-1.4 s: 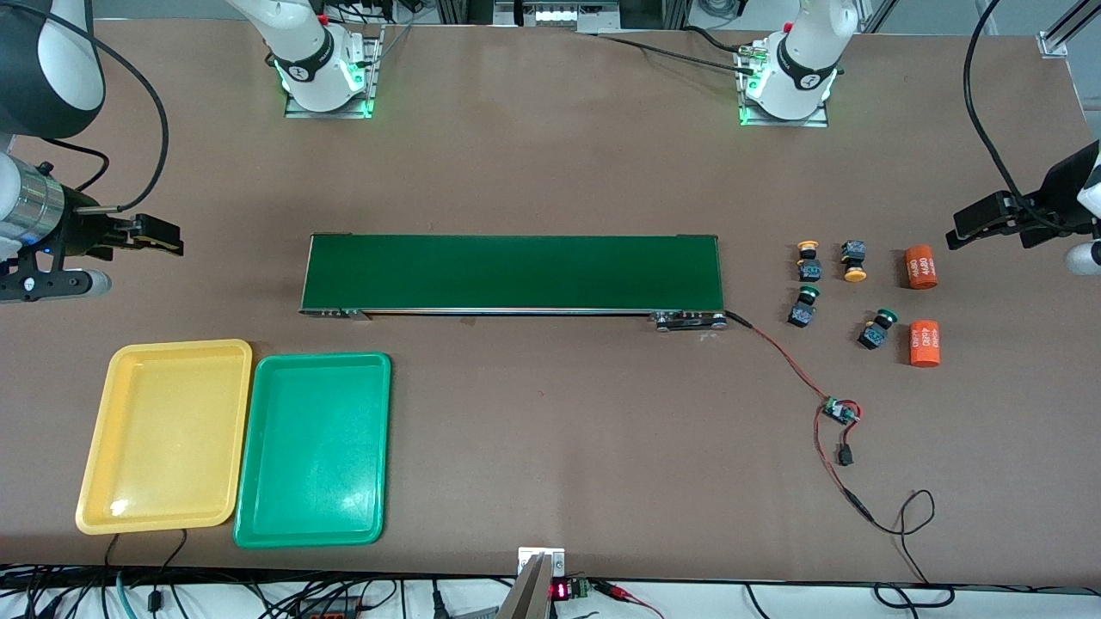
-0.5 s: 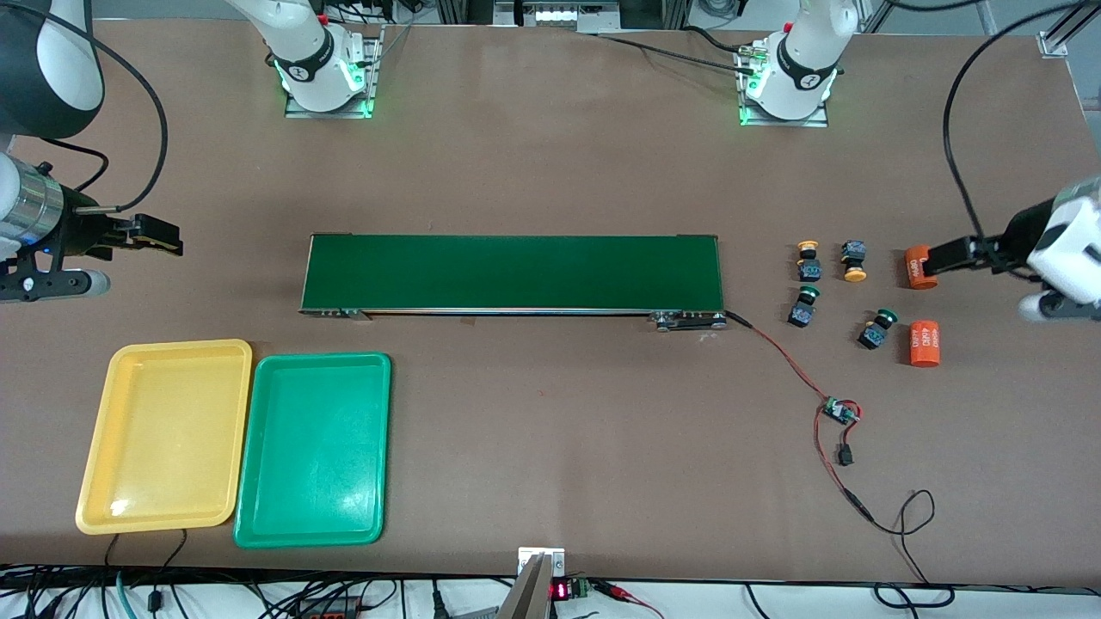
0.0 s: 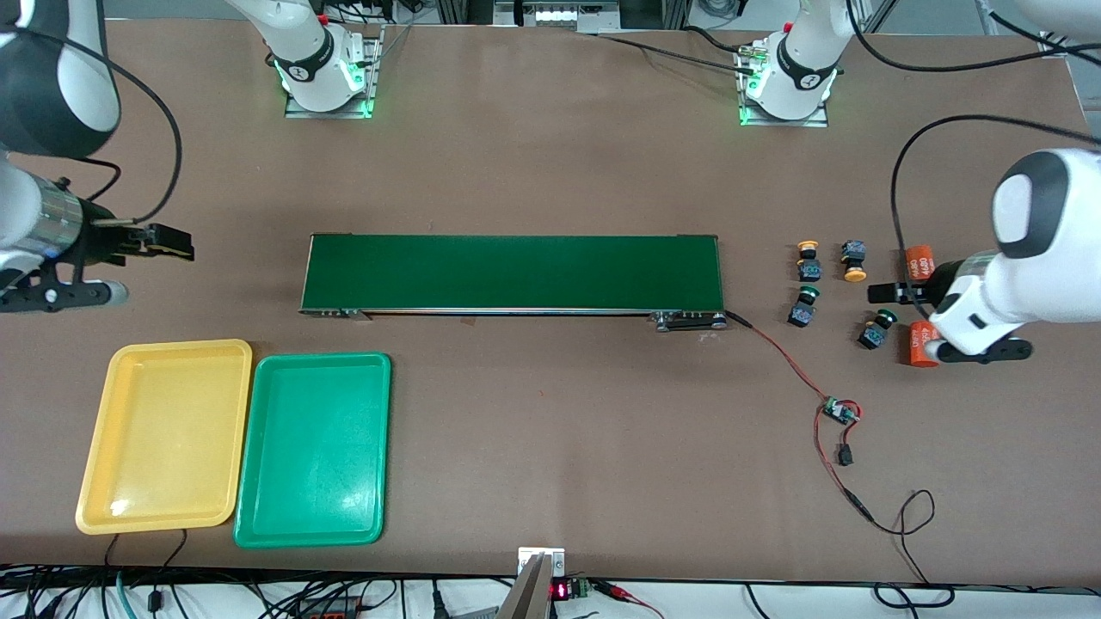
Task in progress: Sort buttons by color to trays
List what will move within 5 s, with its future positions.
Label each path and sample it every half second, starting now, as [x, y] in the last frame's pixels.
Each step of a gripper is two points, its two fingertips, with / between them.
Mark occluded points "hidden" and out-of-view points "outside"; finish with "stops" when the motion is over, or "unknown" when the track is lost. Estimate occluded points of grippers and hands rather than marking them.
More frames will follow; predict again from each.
green push button: [803, 306] [803, 306] [803, 306] [803, 306] [803, 306] [799, 304] [768, 290] hidden hidden [679, 263] [671, 264]
robot's left gripper: [870, 295]/[924, 293] [825, 295]/[874, 295] [806, 295]/[849, 306] [792, 293]/[831, 313] [779, 297]/[816, 318] [787, 302]/[806, 312] [784, 307]/[799, 320] [714, 271]/[731, 282] [679, 264]/[696, 272] [671, 268]/[706, 281] [768, 290]/[815, 294]
robot's right gripper: [126, 260]/[189, 255] [139, 266]/[200, 262] [141, 266]/[201, 261] [150, 267]/[210, 261] [155, 263]/[215, 256] [158, 263]/[218, 256] [164, 265]/[225, 257] [170, 265]/[231, 256] stops

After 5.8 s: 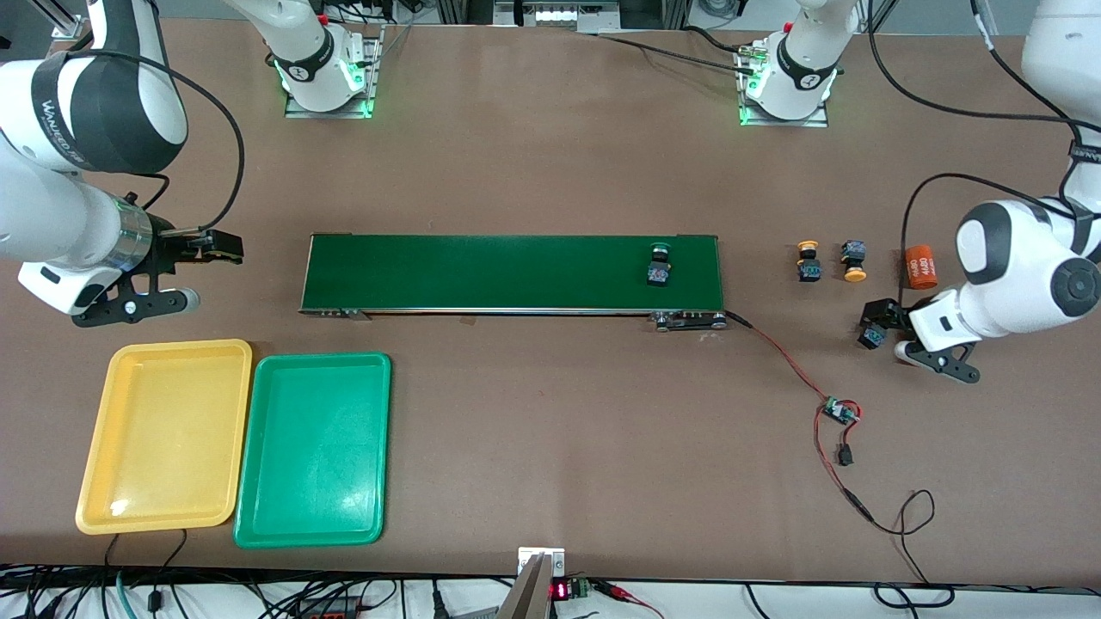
green push button: [659, 265] [649, 265] [640, 265] [630, 265] [620, 265] [610, 265] [600, 265] [589, 265] [579, 265] [569, 265] [559, 265]
green push button: [877, 328] [877, 328] [877, 328] [877, 328] hidden hidden hidden hidden [681, 275] [677, 275] [670, 275]
robot's left gripper: [864, 323]/[906, 341] [859, 334]/[897, 358] [851, 327]/[886, 353] [858, 327]/[877, 345] [848, 322]/[861, 337] [742, 283]/[761, 294] [662, 258]/[682, 263] [658, 271]/[678, 275] [673, 286]/[693, 289] [668, 288]/[704, 291] [764, 285]/[811, 280]
robot's right gripper: [175, 268]/[236, 258] [172, 267]/[233, 258] [174, 269]/[234, 260] [187, 269]/[242, 263] [221, 239]/[271, 232] [241, 236]/[292, 226] stops

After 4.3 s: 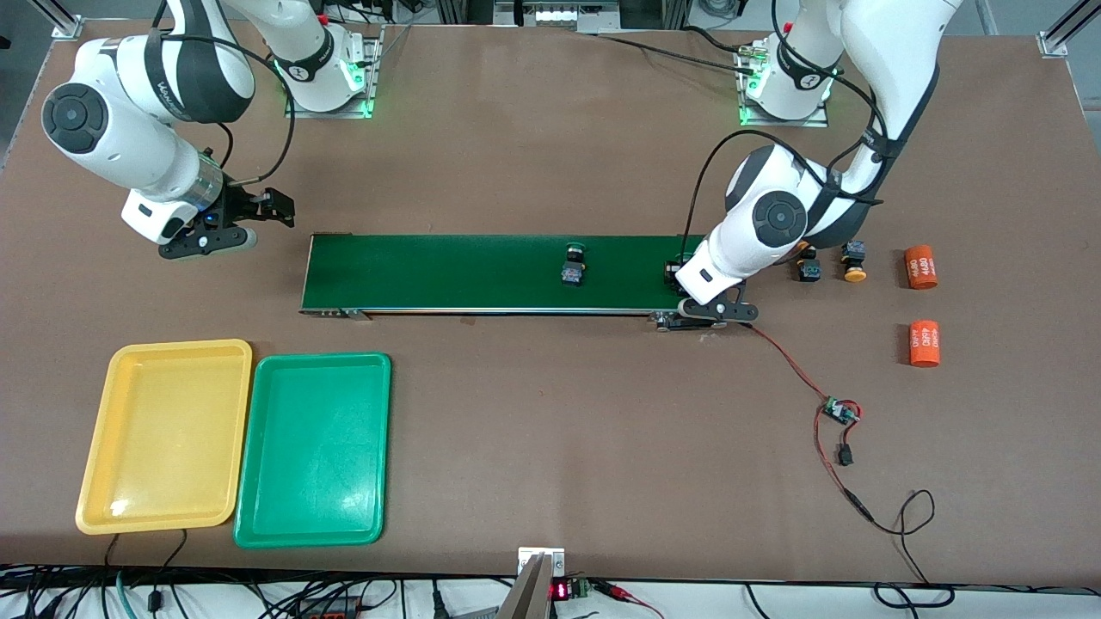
green push button: [573, 265] [563, 265] [553, 265] [543, 265] [533, 265] [522, 265] [512, 266] [504, 267] hidden hidden hidden
green push button: [680, 275] [673, 275] [666, 275] [657, 275] [646, 275] [636, 275] [625, 275] [615, 275] [604, 275] [593, 275] [584, 275]
yellow push button: [809, 261] [809, 261] [809, 261] [809, 261] [809, 261] [798, 265] [783, 270] [760, 271] [716, 262] [685, 260] [684, 271]
robot's left gripper: [672, 285]/[696, 287] [708, 292]/[755, 291] [788, 274]/[833, 268] [795, 267]/[838, 262] [788, 267]/[829, 262] [791, 264]/[819, 261] [799, 269]/[817, 268] [744, 273]/[764, 273] [693, 256]/[712, 257] [673, 261]/[692, 262] [677, 273]/[695, 275]
robot's right gripper: [238, 233]/[288, 223] [238, 232]/[287, 222] [235, 233]/[285, 223] [239, 238]/[289, 228] [305, 245]/[354, 240] [403, 239]/[451, 239] [435, 251]/[482, 253] [460, 259]/[506, 259] [465, 267]/[510, 267] [482, 275]/[502, 275] [438, 292]/[460, 292]

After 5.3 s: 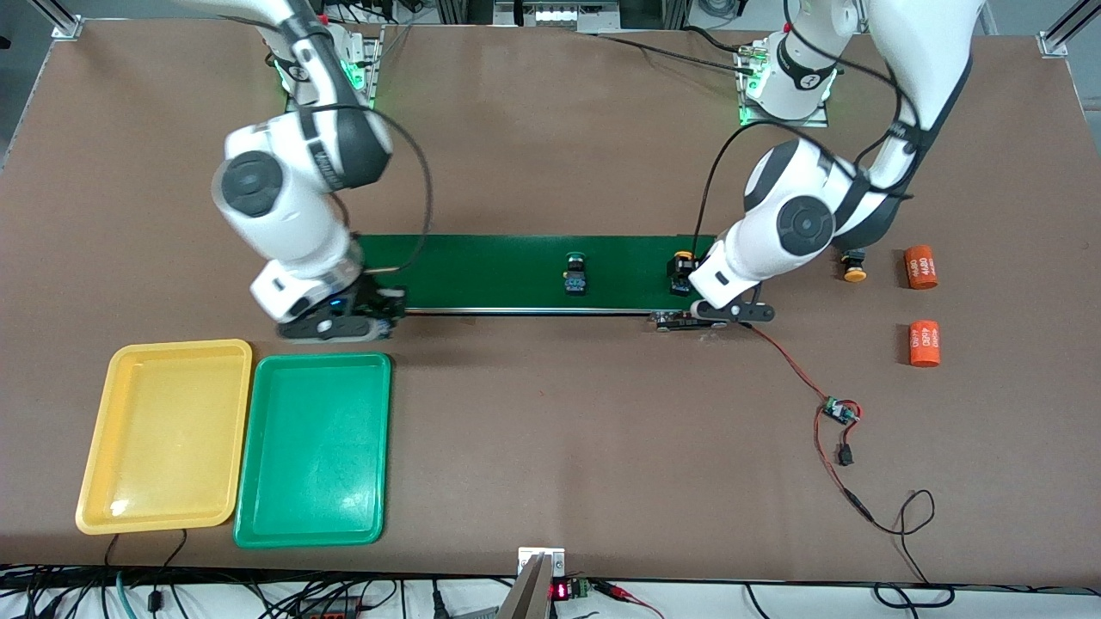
green push button: [382, 301] [294, 356] [286, 382] [286, 392] stops
green push button: [576, 275] [564, 275] [554, 275] [544, 275] [533, 275] [521, 275] [511, 275] [500, 275] [489, 275] [479, 275] [468, 275]
yellow push button: [681, 273] [673, 273] [661, 273] [650, 273] [640, 273] [628, 273] [617, 273] [608, 273] [598, 273] [587, 273] [576, 273]
yellow push button: [853, 261] [853, 261] [853, 261] [853, 261] [853, 261] [855, 261] [858, 281] [794, 288] [728, 284] [694, 274] [685, 273]
robot's left gripper: [676, 276]/[714, 279] [800, 288]/[845, 280] [845, 269]/[890, 264] [835, 249]/[878, 248] [835, 250]/[877, 251] [845, 248]/[863, 248] [850, 268]/[870, 268] [781, 285]/[801, 288] [713, 268]/[733, 269] [683, 253]/[702, 252] [678, 258]/[698, 257]
robot's right gripper: [367, 324]/[391, 323] [284, 360]/[307, 358] [272, 390]/[294, 388] [271, 399]/[293, 397] [269, 403]/[298, 401] [272, 394]/[315, 391] [299, 351]/[345, 350] [370, 294]/[415, 298] [433, 269]/[478, 272] [443, 267]/[488, 270] [452, 270]/[496, 272]

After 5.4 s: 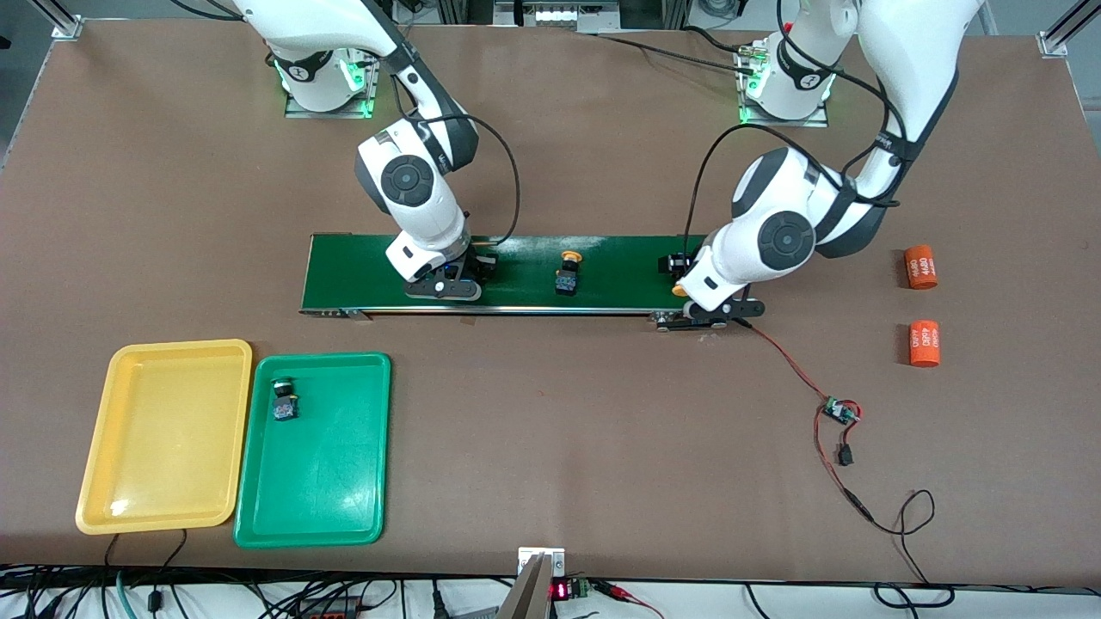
green push button: [461, 275] [356, 334] [341, 362] [328, 392] [326, 404] stops
yellow push button: [568, 273] [558, 273] [548, 273] [538, 273] [528, 273] [518, 273] [507, 273] [496, 273] [485, 273] [475, 273] hidden
yellow push button: [681, 275] [674, 275] [662, 275] [652, 275] [642, 275] [631, 275] [620, 275] [609, 275] [598, 275] [588, 275] [578, 275]
orange cylinder: [924, 344] [924, 344] [924, 344] [924, 344] [923, 344] [920, 344] [888, 334] [825, 310] [722, 268] [683, 268] [669, 267]
robot's left gripper: [668, 268]/[708, 266] [739, 284]/[786, 281] [844, 301]/[894, 303] [902, 311]/[950, 320] [902, 331]/[946, 341] [905, 336]/[936, 343] [895, 336]/[917, 348] [834, 298]/[851, 318] [727, 248]/[736, 273] [691, 252]/[695, 276] [671, 247]/[673, 270]
robot's right gripper: [458, 280]/[482, 281] [399, 316]/[422, 316] [327, 377]/[350, 375] [314, 407]/[335, 405] [306, 414]/[332, 412] [313, 408]/[349, 404] [325, 366]/[372, 364] [351, 324]/[399, 325] [391, 282]/[439, 287] [425, 272]/[472, 280] [436, 278]/[480, 287]

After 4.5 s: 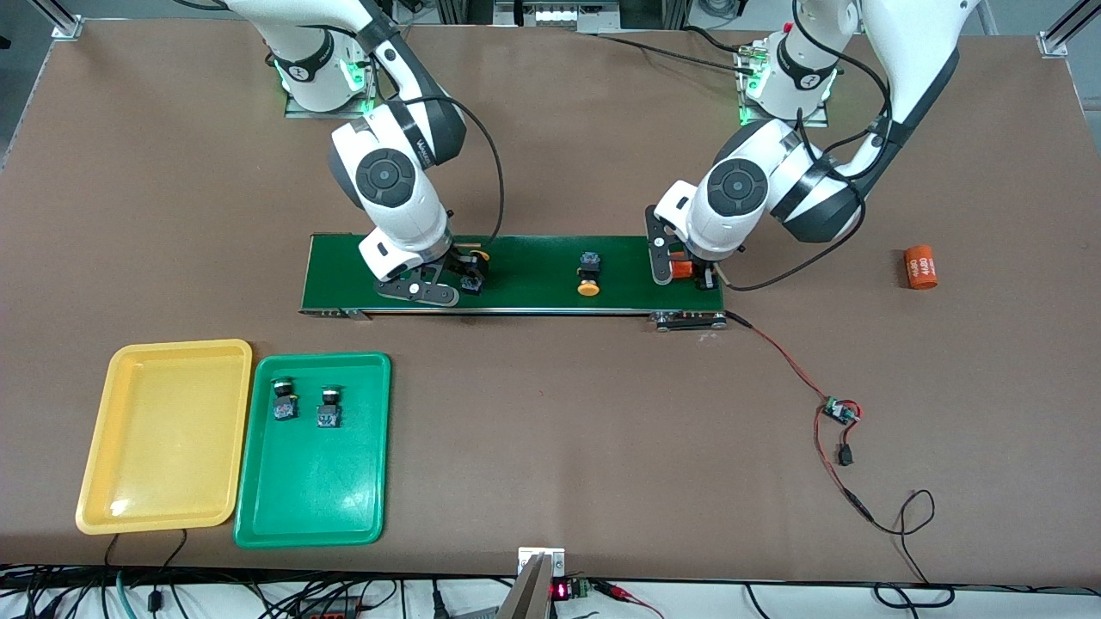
yellow push button: [475, 273] hidden hidden hidden [297, 324] [220, 359] [207, 375] [195, 391] [186, 402] stops
yellow push button: [588, 275] [578, 275] [567, 275] [556, 275] [546, 275] [535, 275] [524, 275] [513, 275] [503, 275] [492, 275] [482, 275]
orange cylinder: [683, 268] [670, 267] [656, 266] [643, 264] [632, 263] [623, 263] [612, 263] [601, 263] [590, 263] [580, 263] [570, 263]
orange cylinder: [920, 267] [920, 267] [920, 267] [920, 267] [920, 267] [920, 267] [920, 267] [920, 267] [920, 267] [911, 275] [895, 294]
robot's left gripper: [691, 252]/[695, 276] [672, 247]/[674, 270] [691, 257]/[694, 303] [820, 292]/[844, 337] [904, 288]/[941, 320] [914, 275]/[959, 284] [912, 271]/[956, 272] [903, 270]/[945, 270] [899, 267]/[935, 268] [907, 271]/[928, 275] [850, 292]/[872, 305]
robot's right gripper: [425, 272]/[472, 280] [436, 278]/[480, 287] [447, 284]/[467, 288] [414, 300]/[435, 301] [282, 340]/[305, 339] [210, 385]/[231, 381] [178, 415]/[199, 409] [171, 414]/[193, 408] [171, 416]/[212, 402] [234, 384]/[278, 379] [306, 342]/[354, 345]

